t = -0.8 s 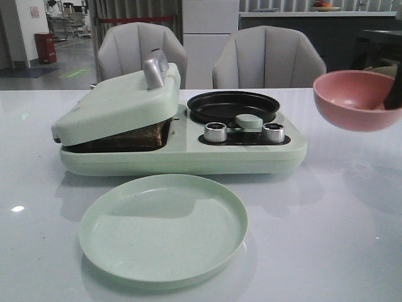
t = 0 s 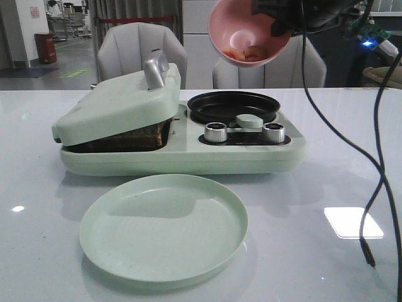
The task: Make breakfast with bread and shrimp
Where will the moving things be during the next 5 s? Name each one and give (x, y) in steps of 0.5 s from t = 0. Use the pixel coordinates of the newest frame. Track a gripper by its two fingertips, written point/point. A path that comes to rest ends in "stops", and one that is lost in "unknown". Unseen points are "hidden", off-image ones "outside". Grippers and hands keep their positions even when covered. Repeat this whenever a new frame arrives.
pink bowl: (250, 27) (241, 50) (232, 64) (235, 49) (267, 39) (316, 83) (365, 127) (366, 148) (365, 157) stops
shrimp: (234, 55) (232, 82) (228, 106) (225, 117) stops
shrimp: (254, 53) (252, 79) (247, 103) (241, 116) stops
robot's right gripper: (274, 30)/(284, 31) (270, 24)/(281, 21) (239, 47)/(247, 37) (267, 23)/(277, 20) (279, 10)/(289, 13) (368, 55)/(381, 58) outside (391, 158)/outside (394, 77)/outside outside outside

